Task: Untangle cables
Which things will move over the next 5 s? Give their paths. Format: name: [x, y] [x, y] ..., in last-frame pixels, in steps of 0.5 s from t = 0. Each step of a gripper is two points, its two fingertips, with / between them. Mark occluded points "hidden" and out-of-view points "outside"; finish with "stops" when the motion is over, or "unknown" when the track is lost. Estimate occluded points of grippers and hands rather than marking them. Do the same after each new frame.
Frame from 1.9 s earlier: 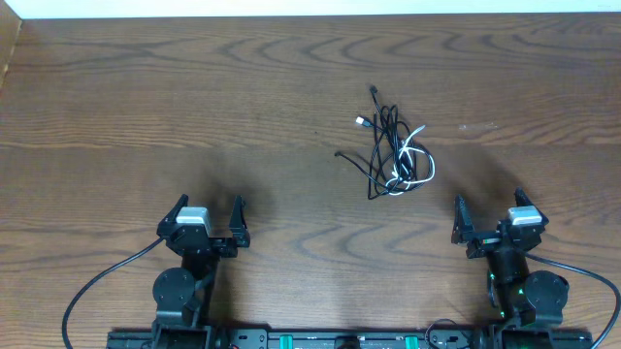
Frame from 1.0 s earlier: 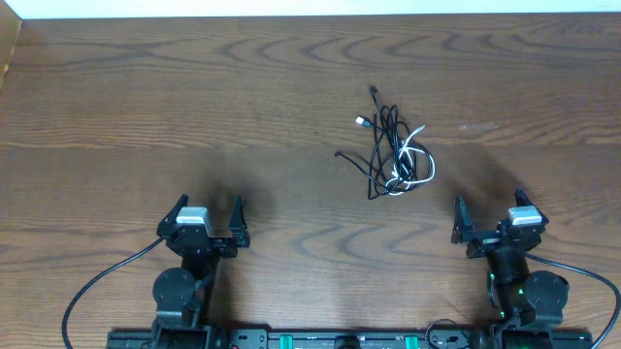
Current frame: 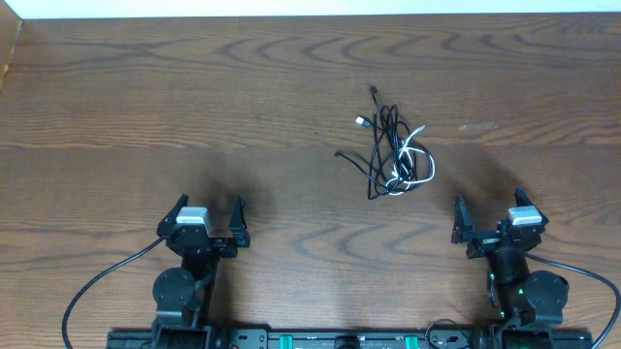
robot's left gripper: [189, 197]/[238, 199] [189, 197]/[238, 199] [192, 197]/[242, 200] [183, 200]/[237, 206] [204, 160]/[256, 168] [302, 147]/[343, 167] [341, 139]/[379, 157] [344, 137]/[383, 153] [368, 144]/[408, 164] [368, 148]/[407, 163] [382, 151]/[394, 155]

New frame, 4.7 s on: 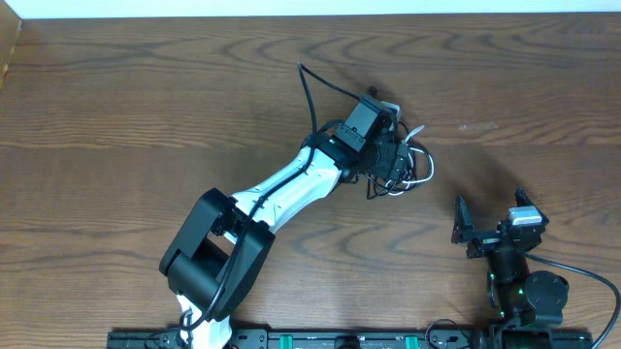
black cable: [390, 153] [384, 154] [374, 156] [356, 159] [355, 162] [357, 158] [328, 142] [309, 116] [309, 117] [329, 123] [344, 136]
white cable: [409, 166] [398, 170] [382, 175] [361, 179] [358, 181] [362, 178] [343, 151] [329, 108] [326, 102] [346, 104] [364, 115]
robot's left gripper: [369, 147]/[408, 161] [385, 154]/[388, 155] [377, 149]/[379, 151] [349, 158]/[351, 160] [351, 157]/[353, 160] [353, 153]/[355, 155] [329, 128]/[331, 130] [303, 93]/[306, 92] [297, 88]/[299, 86] [320, 93]/[322, 91] [341, 105]/[343, 103]
robot's right gripper: [459, 197]/[513, 191] [459, 197]/[513, 191] [459, 197]/[513, 191] [459, 197]/[513, 191] [445, 201]/[497, 184] [443, 197]/[493, 175] [417, 162]/[448, 130] [402, 144]/[410, 135] [351, 142]/[355, 152] [343, 140]/[346, 152] [342, 139]/[343, 147]

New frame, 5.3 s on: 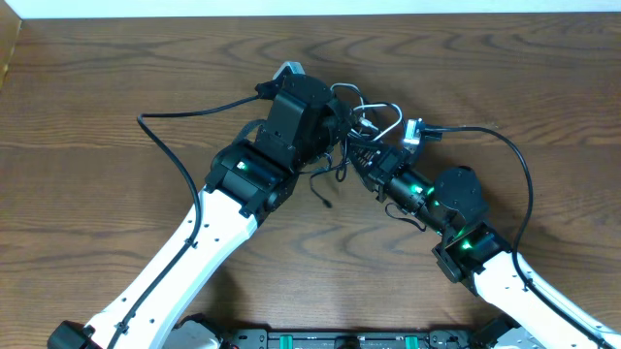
black cable: [345, 139] [303, 124] [199, 158] [242, 166] [283, 171] [311, 147] [326, 132] [323, 132] [317, 126] [310, 107] [348, 116]
white cable: [367, 117] [324, 121] [200, 157] [240, 156] [280, 154] [307, 143] [321, 134] [318, 131] [313, 123] [309, 104] [348, 108]
robot's left gripper: [345, 107]/[347, 105] [261, 95]/[263, 93] [146, 119]/[147, 116] [184, 114]/[185, 112] [259, 100]/[261, 99] [310, 93]/[312, 93] [318, 93]/[320, 94] [319, 92]/[321, 93] [295, 68]/[297, 68] [290, 53]/[292, 52] [334, 59]/[336, 58]
robot's right gripper: [343, 143]/[343, 143] [373, 140]/[373, 140] [404, 141]/[404, 141] [397, 128]/[398, 131] [384, 132]/[390, 134] [365, 139]/[372, 133] [350, 144]/[356, 135] [353, 138]/[360, 136] [355, 138]/[360, 142] [342, 140]/[347, 148] [338, 143]/[343, 152]

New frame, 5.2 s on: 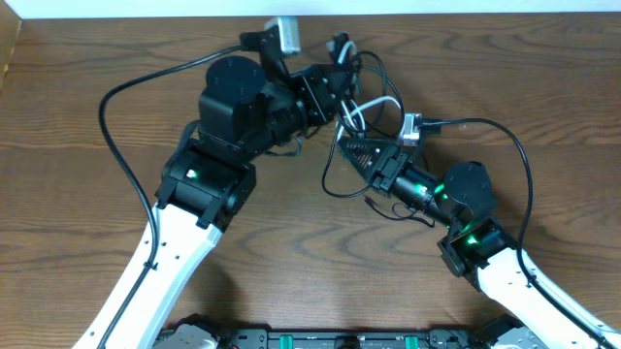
black cable: [361, 119] [368, 119] [365, 121] [348, 128] [378, 171] [377, 170] [377, 171] [377, 171] [377, 171] [377, 171] [370, 165]
white cable: [361, 109] [368, 111] [365, 119] [369, 132] [387, 170] [386, 170] [386, 170] [386, 170] [386, 170] [386, 170] [377, 164]
robot's left gripper: [351, 68]/[353, 68] [365, 78]/[367, 78] [324, 63]/[326, 62] [267, 53]/[268, 53] [249, 53]/[250, 53] [261, 86]/[263, 85] [291, 119]/[306, 112] [323, 146]/[347, 139] [323, 163]/[348, 155] [327, 173]/[351, 163] [336, 173]/[353, 167]
robot's right gripper: [340, 142]/[344, 150] [355, 144]/[355, 144] [399, 151]/[399, 151] [432, 162]/[432, 162] [446, 168]/[446, 168] [433, 150]/[447, 179] [422, 153]/[435, 186] stops

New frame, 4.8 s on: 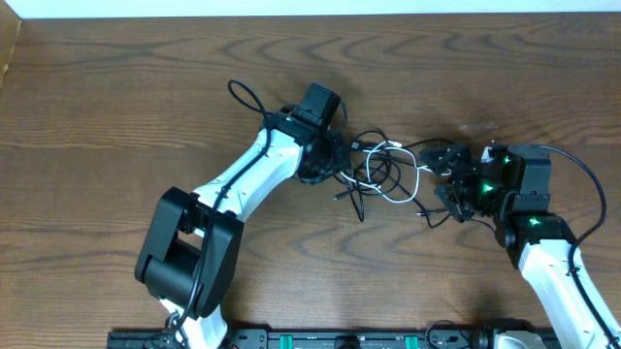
black cable: [377, 171] [355, 155] [333, 139] [310, 123] [336, 135] [358, 145] [373, 155] [380, 167] [389, 175] [402, 175] [411, 177]
white cable: [386, 170] [358, 152] [329, 135] [301, 117] [330, 126] [352, 133] [368, 143] [377, 155] [388, 165] [404, 169] [413, 173]
robot's left gripper: [332, 172]/[349, 165] [346, 168]/[348, 167] [343, 91]/[345, 90] [318, 66]/[319, 65] [326, 73]/[327, 71] [358, 82]/[359, 82] [372, 96]/[373, 96] [382, 107]/[383, 106] [399, 120]/[401, 120] [379, 131]/[381, 131] [364, 146]/[367, 146]
robot's right gripper: [422, 152]/[435, 187] [422, 152]/[435, 187] [422, 152]/[436, 186] [421, 143]/[433, 174] [404, 142]/[420, 144] [372, 162]/[390, 144] [373, 155]/[389, 139] [380, 141]/[395, 130] [392, 132]/[393, 132] [405, 130]/[405, 130] [416, 133]/[416, 133]

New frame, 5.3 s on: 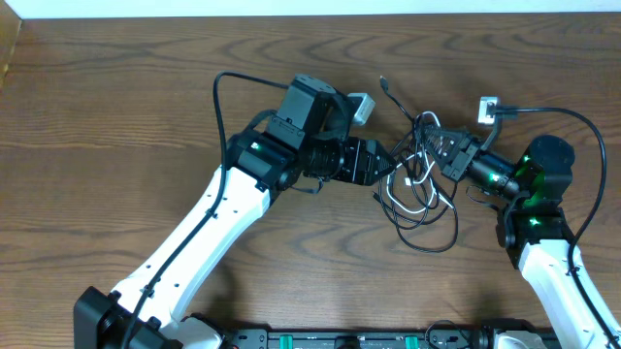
black cable: [415, 178] [420, 173] [418, 172] [417, 171] [416, 171] [416, 169] [412, 159] [407, 143] [394, 161] stops
white cable: [418, 175] [423, 166] [422, 164] [420, 163] [420, 163] [421, 163] [419, 154] [416, 140] [405, 154] [407, 158] [407, 159]
robot's left gripper: [369, 161]/[395, 166] [354, 159]/[386, 156] [368, 170]/[394, 168] [377, 180]/[403, 176] [391, 188]/[414, 184] [394, 188]/[418, 185] [406, 184]/[426, 182] [381, 175]/[402, 173] [325, 160]/[343, 156] [318, 157]/[338, 153] [345, 147]/[378, 151]
robot's right gripper: [418, 131]/[418, 131] [431, 110]/[431, 110] [423, 104]/[423, 104] [425, 98]/[425, 98] [427, 98]/[427, 98] [427, 97]/[427, 97] [425, 102]/[425, 102] [420, 97]/[420, 97] [418, 99]/[418, 99] [416, 102]/[416, 102] [410, 109]/[410, 109]

